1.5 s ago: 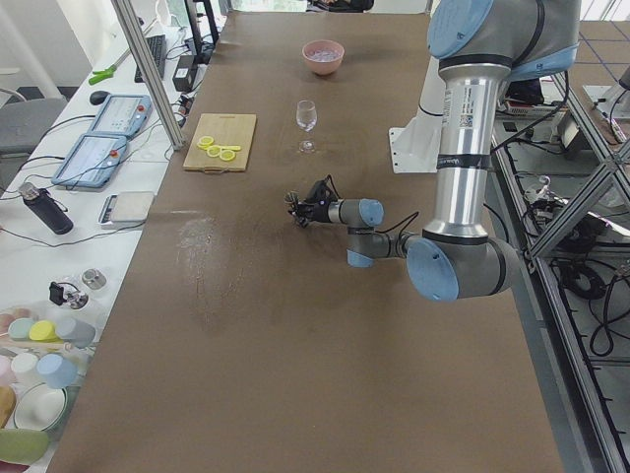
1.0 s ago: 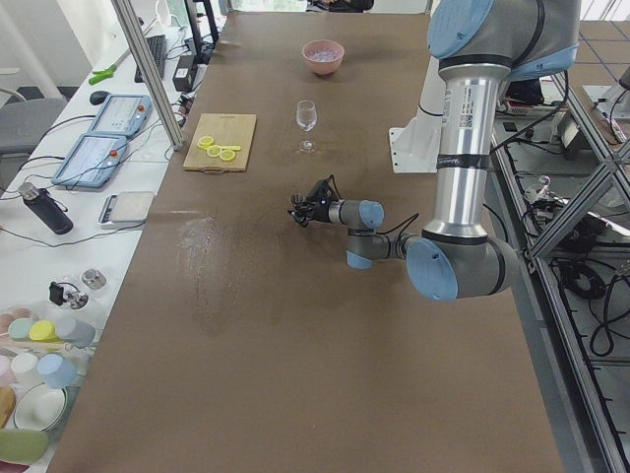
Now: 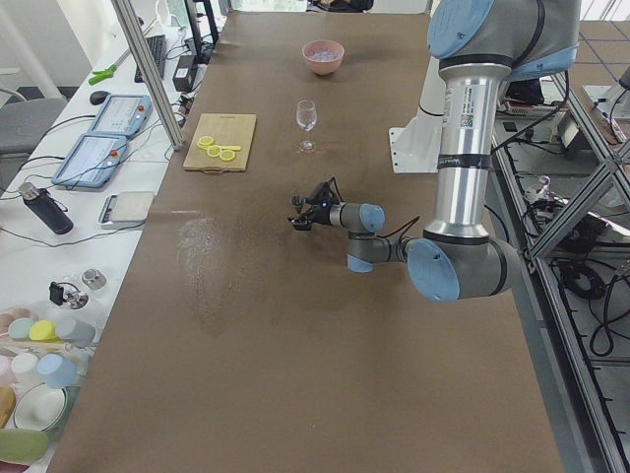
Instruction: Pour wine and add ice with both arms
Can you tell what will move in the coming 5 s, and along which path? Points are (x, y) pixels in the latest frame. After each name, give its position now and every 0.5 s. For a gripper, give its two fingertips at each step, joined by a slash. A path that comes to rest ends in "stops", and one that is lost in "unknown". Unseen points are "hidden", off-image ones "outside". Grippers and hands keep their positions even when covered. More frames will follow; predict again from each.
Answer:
robot's left gripper: (289, 218)/(303, 201) (293, 221)/(307, 203) (299, 230)/(315, 211) (294, 235)/(312, 216) (259, 254)/(280, 233) (221, 265)/(244, 242) (208, 298)/(233, 274) (237, 351)/(256, 321) (261, 353)/(274, 320) (266, 345)/(278, 311) (266, 344)/(278, 310)
robot's right gripper: (314, 9)/outside (314, 9)/outside (314, 9)/(312, 0) (314, 9)/(312, 0) (314, 9)/(312, 0) (314, 9)/(312, 0) (315, 9)/(312, 0) (314, 9)/(312, 0) (312, 7)/outside (311, 19)/(312, 12) (314, 44)/(316, 35)

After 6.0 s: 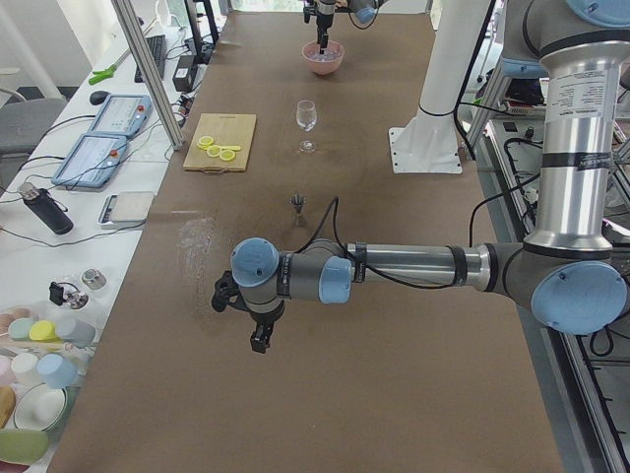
clear ice cube: (323, 56) (323, 56) (323, 56) (323, 56) (324, 55) (323, 54) (319, 53) (310, 53) (300, 53) (302, 68) (304, 80)
robot's right gripper: (320, 56)/(318, 47) (319, 58)/(318, 52) (323, 60)/(321, 54) (326, 61)/(324, 55) (326, 59)/(325, 56) (326, 59)/(325, 56) (322, 53)/(321, 51) (313, 51)/(311, 49) (302, 58)/(301, 56) (303, 72)/(303, 70) (308, 85)/(308, 82)

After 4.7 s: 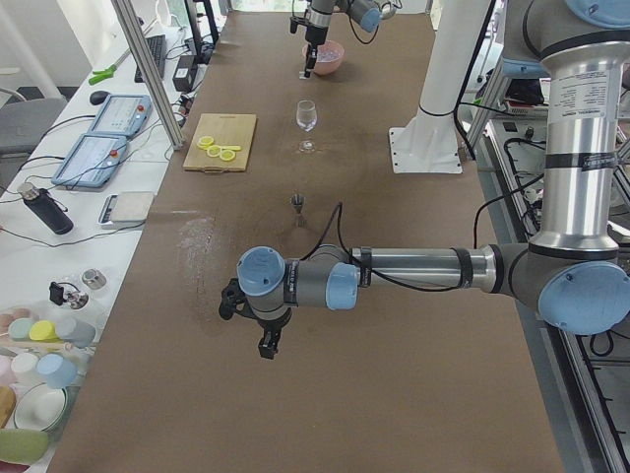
clear ice cube: (302, 75) (306, 84) (309, 93) (309, 96) (307, 97) (306, 102) (307, 115) (307, 123) stops
robot's left gripper: (274, 350)/(285, 315) (275, 350)/(286, 316) (278, 352)/(288, 317) (280, 354)/(290, 319) (280, 354)/(290, 319) (281, 354)/(291, 319) (281, 354)/(291, 319) (280, 353)/(290, 318) (281, 346)/(292, 311) (281, 340)/(292, 306) (280, 338)/(292, 304)
robot's right gripper: (305, 78)/(305, 76) (309, 90)/(309, 88) (314, 97)/(314, 94) (311, 103)/(312, 100) (310, 104)/(310, 101) (309, 103)/(309, 100) (309, 104)/(308, 95) (308, 103)/(307, 90) (293, 85)/(293, 73) (280, 47)/(279, 36) (291, 20)/(287, 10)

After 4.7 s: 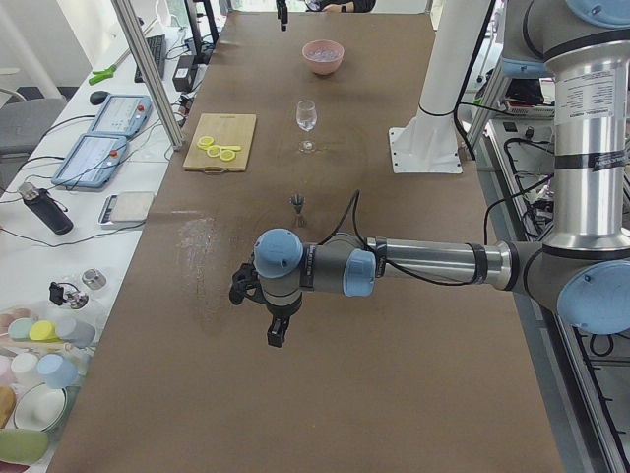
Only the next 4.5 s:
robot's right gripper: (282, 35)/(279, 24) (301, 14)/(296, 4) (329, 7)/outside (339, 6)/outside (333, 2)/outside (330, 1)/outside stops

